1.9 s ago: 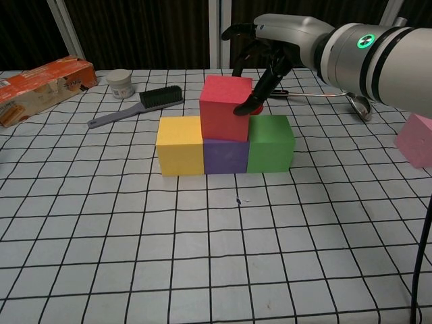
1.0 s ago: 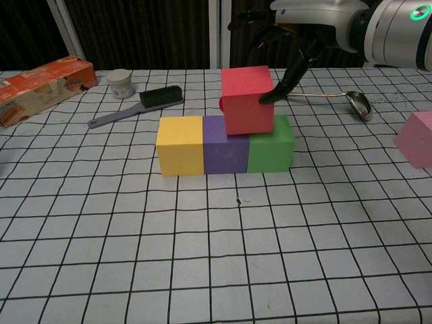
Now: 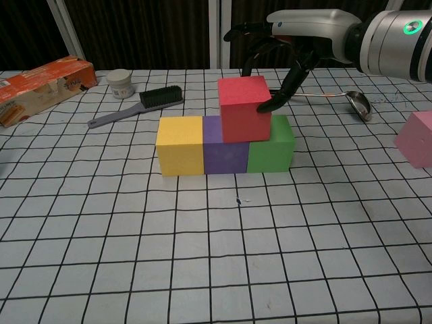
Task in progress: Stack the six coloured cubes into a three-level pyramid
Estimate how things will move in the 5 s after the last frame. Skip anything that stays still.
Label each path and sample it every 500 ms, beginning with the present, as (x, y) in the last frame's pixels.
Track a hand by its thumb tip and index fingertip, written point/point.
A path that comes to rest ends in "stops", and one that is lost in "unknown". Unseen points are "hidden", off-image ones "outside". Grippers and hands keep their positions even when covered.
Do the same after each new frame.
light blue cube: hidden hidden hidden hidden hidden hidden hidden (15, 67) (73, 74) (135, 91) (163, 101)
right robot hand: (260, 109)/(245, 80) (260, 109)/(246, 80) (259, 109)/(246, 80) (261, 110)/(248, 80) (261, 112)/(249, 82) (261, 116)/(244, 79) (275, 84)/(263, 28) outside outside outside outside
left robot hand: outside outside outside outside outside outside outside outside (57, 72)/(63, 42) (131, 89)/(126, 60) (163, 100)/(153, 71)

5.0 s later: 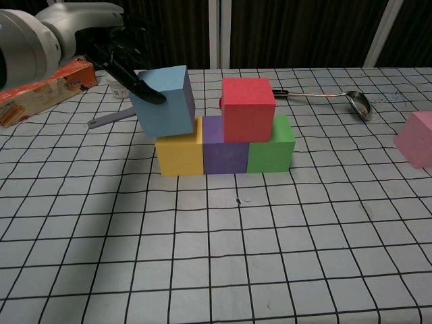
light blue cube: (163, 101) (180, 103) (182, 104) (183, 109) (185, 109) (186, 110) (186, 110) (186, 110) (186, 110) (184, 111) (183, 101)
right robot hand: outside outside outside outside outside outside (329, 35)/(321, 4) (217, 92)/(204, 24) (194, 112)/(185, 64) (192, 113)/(189, 80) (193, 102)/(186, 67)
left robot hand: (163, 100)/(153, 71) (183, 103)/(169, 72) (186, 104)/(171, 74) (187, 109)/(173, 78) (189, 106)/(181, 72) (146, 97)/(141, 52) (28, 88)/(28, 28) outside outside outside outside

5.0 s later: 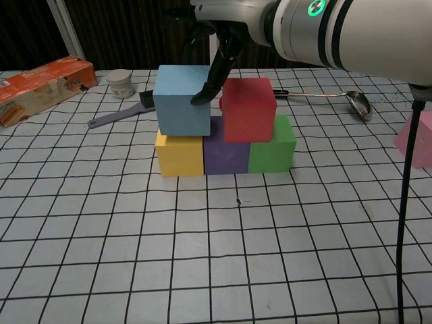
light blue cube: (183, 101) (192, 108) (197, 108) (198, 110) stops
right robot hand: (193, 102)/(186, 67) (204, 109)/(192, 76) (209, 109)/(197, 77) (209, 110)/(198, 80) (211, 107)/(200, 78) (212, 108)/(201, 79) (213, 110)/(201, 81) (215, 113)/(196, 76) (217, 112)/(190, 59) (261, 74)/(236, 14) (299, 96)/(279, 43)

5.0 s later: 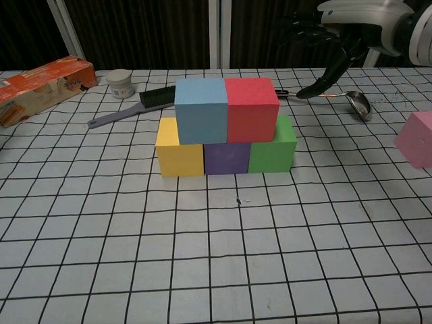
right robot hand: (299, 96)/(279, 43) (279, 115)/(258, 63) (280, 114)/(259, 61) (298, 120)/(279, 68) (304, 133)/(290, 84) (294, 134)/(277, 88) (292, 137)/(273, 91) (325, 112)/(304, 66) (412, 89)/(394, 46) (431, 117)/(416, 69) (431, 144)/(413, 99)

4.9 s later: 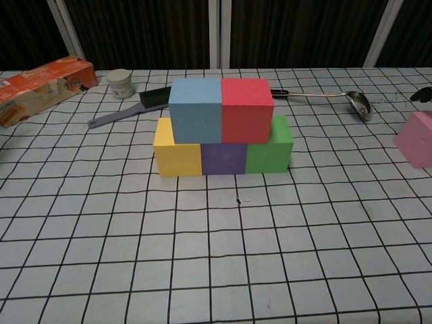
pink cube: (425, 139) (423, 129) (411, 31) (322, 11) (267, 38) (244, 46) (240, 51) (237, 54) (234, 56) (231, 59) (227, 62)
right robot hand: (431, 145)/(412, 99) (431, 134)/(424, 100) (431, 30)/(413, 13) (336, 4)/(322, 0) (269, 35)/(265, 2) (244, 47)/(244, 10) (238, 53)/(239, 16) (233, 58)/(235, 20) (229, 60)/(232, 22) (225, 63)/(229, 25) (220, 66)/(223, 28)

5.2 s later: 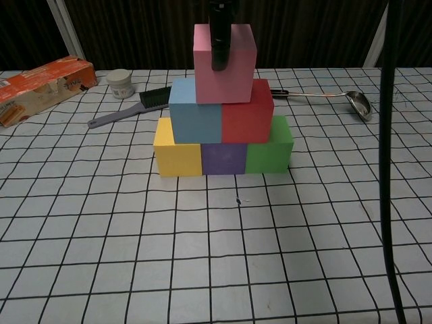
right robot hand: (219, 67)/(221, 29) (217, 68)/(220, 30) (218, 68)/(222, 29) (220, 71)/(223, 29) (221, 75)/(220, 21) (219, 72)/(210, 10) (241, 68)/(223, 21) (244, 63)/(231, 27) (243, 57)/(235, 22) stops

